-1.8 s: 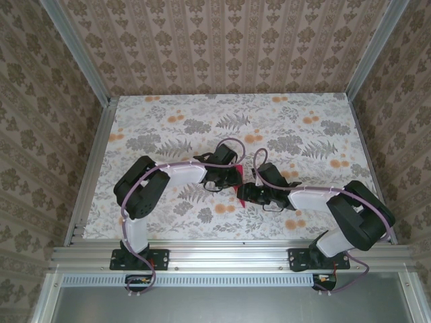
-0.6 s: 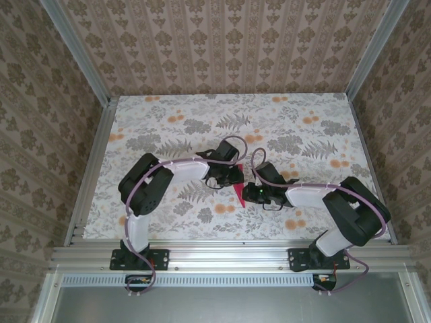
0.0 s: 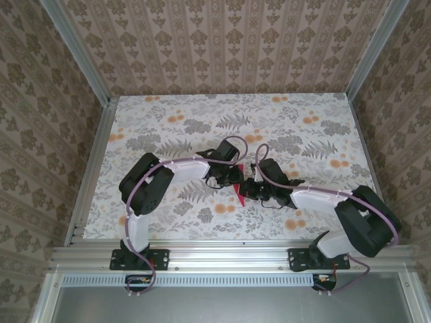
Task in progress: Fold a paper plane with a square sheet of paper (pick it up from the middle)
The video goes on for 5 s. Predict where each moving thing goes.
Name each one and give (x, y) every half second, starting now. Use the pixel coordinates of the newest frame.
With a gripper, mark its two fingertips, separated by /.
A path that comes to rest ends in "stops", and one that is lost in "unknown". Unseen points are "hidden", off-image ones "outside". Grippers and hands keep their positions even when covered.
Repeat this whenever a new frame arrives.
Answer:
robot's left gripper: (237, 183)/(241, 182) (237, 183)/(241, 182) (238, 184)/(241, 184) (238, 186)/(241, 185) (238, 186)/(242, 185) (239, 185)/(242, 184) (237, 184)/(243, 183) (229, 172)/(237, 171) (234, 178)/(241, 177) (235, 181)/(242, 179) (235, 177)/(241, 175)
robot's right gripper: (239, 191)/(239, 191) (237, 196)/(237, 196) (240, 203)/(240, 203) (240, 211)/(240, 211) (243, 213)/(243, 213) (238, 201)/(239, 201) (236, 202)/(237, 202) stops

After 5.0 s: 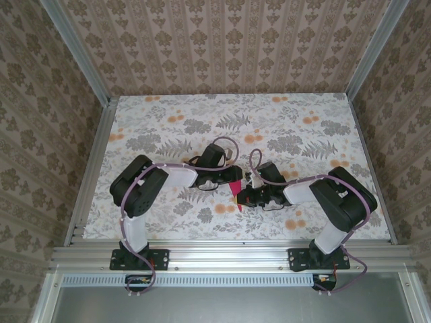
robot's left gripper: (235, 177)/(241, 175) (233, 173)/(240, 172) (229, 164)/(235, 161) (230, 166)/(237, 164) (231, 167)/(237, 165) (229, 167)/(236, 165) (226, 163)/(232, 161) (222, 159)/(229, 157) (217, 152)/(226, 150) (217, 178)/(233, 175) (221, 182)/(231, 181)
robot's right gripper: (236, 203)/(236, 203) (236, 204)/(236, 204) (236, 204)/(236, 204) (239, 197)/(239, 197) (232, 193)/(232, 193) (234, 196)/(234, 196) (234, 200)/(234, 200) (234, 203)/(234, 203) (234, 201)/(238, 202) (250, 184)/(258, 187) (249, 189)/(256, 192)

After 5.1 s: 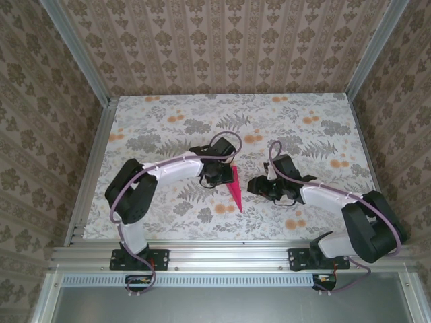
red folded paper: (232, 184) (229, 189) (228, 188) (228, 189) (228, 189) (228, 190) (230, 188) (235, 183) (240, 176) stops
robot's left gripper: (223, 182)/(230, 181) (219, 186)/(219, 186) (219, 185)/(219, 185) (218, 186)/(219, 186) (218, 187)/(218, 187) (217, 187)/(218, 187) (217, 187)/(218, 187) (207, 176)/(216, 174) (200, 179)/(208, 177) (198, 179)/(206, 177) (156, 168)/(178, 163)
robot's right gripper: (247, 189)/(255, 192) (236, 189)/(245, 192) (228, 193)/(238, 195) (228, 194)/(237, 196) (226, 196)/(235, 198) (226, 195)/(233, 196) (231, 194)/(232, 194) (242, 177)/(244, 177) (241, 181)/(244, 181) (240, 182)/(247, 181) (259, 143)/(282, 143)

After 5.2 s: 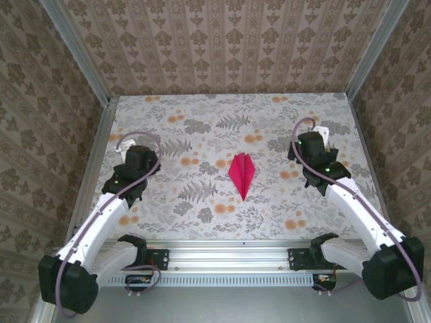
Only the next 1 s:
robot's left gripper: (126, 166)/(149, 157) (115, 173)/(138, 167) (127, 157)/(149, 155)
robot's right gripper: (297, 146)/(324, 151) (299, 156)/(324, 159) (290, 151)/(313, 152)

